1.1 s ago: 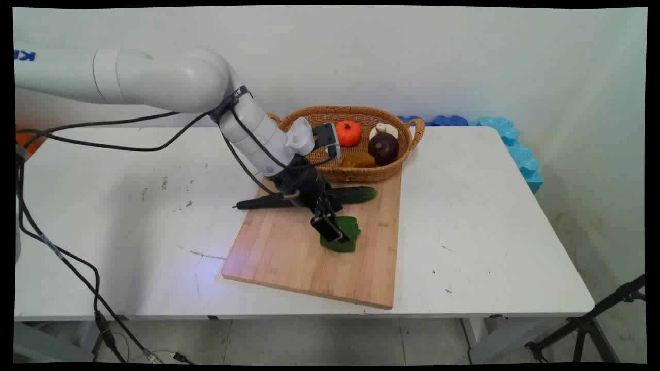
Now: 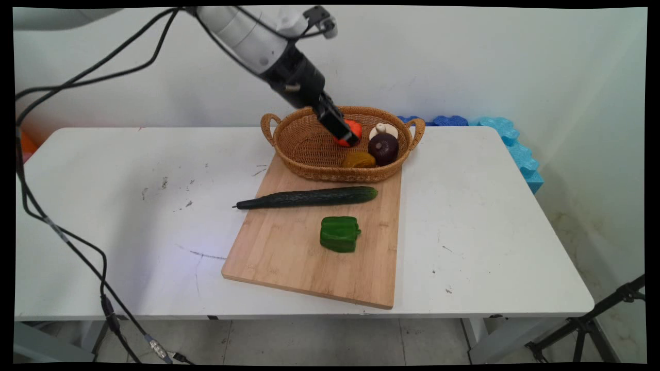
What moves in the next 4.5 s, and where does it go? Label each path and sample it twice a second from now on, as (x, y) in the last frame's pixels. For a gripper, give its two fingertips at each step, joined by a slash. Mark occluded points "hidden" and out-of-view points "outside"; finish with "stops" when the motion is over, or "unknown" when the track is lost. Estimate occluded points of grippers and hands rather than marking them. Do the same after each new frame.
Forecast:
yellow-brown potato: (358, 162) (358, 162) (358, 162) (358, 162) (358, 162) (359, 162) (359, 147) (348, 126) (315, 131) (271, 175)
black two-finger gripper: (353, 144)/(358, 139) (351, 133)/(355, 126) (359, 147)/(358, 137) (366, 156)/(363, 145) (371, 165)/(366, 153) (368, 165)/(364, 154) (365, 149)/(363, 138) (353, 127)/(353, 118) (318, 135)/(320, 125) (272, 181)/(276, 166)

